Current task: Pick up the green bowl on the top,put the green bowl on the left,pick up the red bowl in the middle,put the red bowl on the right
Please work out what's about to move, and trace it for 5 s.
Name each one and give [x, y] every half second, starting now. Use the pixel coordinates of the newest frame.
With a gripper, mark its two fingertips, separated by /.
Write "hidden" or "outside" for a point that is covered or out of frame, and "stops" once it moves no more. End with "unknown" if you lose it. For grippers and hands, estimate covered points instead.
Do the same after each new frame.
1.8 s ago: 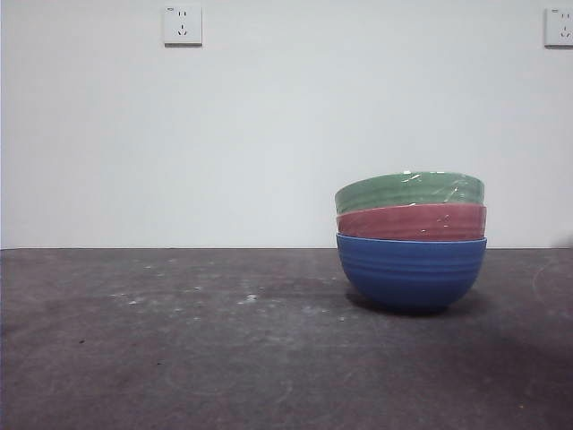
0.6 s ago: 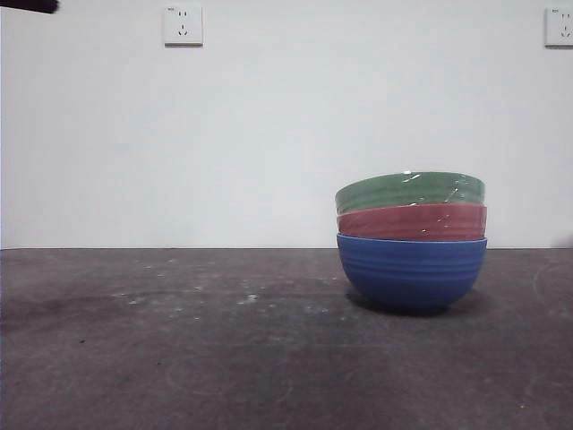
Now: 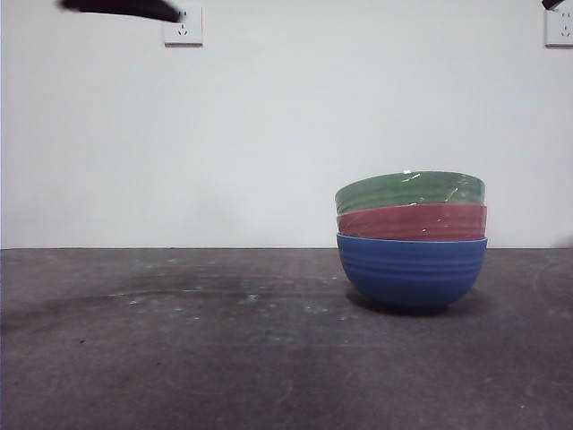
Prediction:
green bowl: [410, 213] [410, 213] [409, 213] [393, 215] [367, 173] [277, 63] [136, 161] [126, 257] [124, 275] stops
red bowl: [411, 243] [411, 243] [410, 243] [396, 241] [388, 241] [395, 245] [397, 245] [397, 245] [397, 245] [397, 245] [415, 243]
blue bowl: [411, 272] [411, 272] [410, 272] [397, 269] [389, 267] [395, 271] [397, 271] [397, 271] [397, 271] [397, 271] [412, 262]
left gripper: [182, 17]/[190, 0] [313, 69]/[337, 43] [393, 160]/[418, 150] [398, 176]/[411, 170] [388, 141]/[393, 138] [305, 18]/[312, 20] [177, 127]/[183, 129] [171, 232]/[177, 236] [108, 118]/[151, 101] outside outside
right gripper: [528, 0]/[546, 7] outside outside outside outside outside outside [522, 21]/[557, 39] [427, 39]/[465, 63] [376, 182]/[406, 184] [388, 223]/[398, 218]

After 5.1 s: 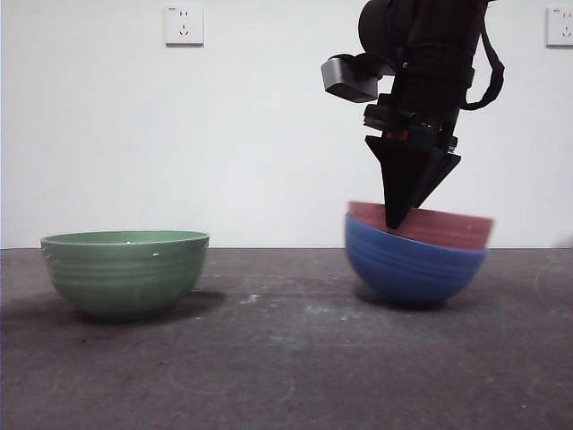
red bowl: [419, 243] [417, 213] [352, 156] [308, 235] [270, 288] stops
blue bowl: [415, 260] [403, 267] stops
right gripper: [392, 228]/[397, 221] [381, 196]/[386, 190] [307, 128]/[314, 121] [249, 215]/[258, 203] [217, 280]/[244, 264] [312, 39]/[325, 45] outside outside outside outside outside

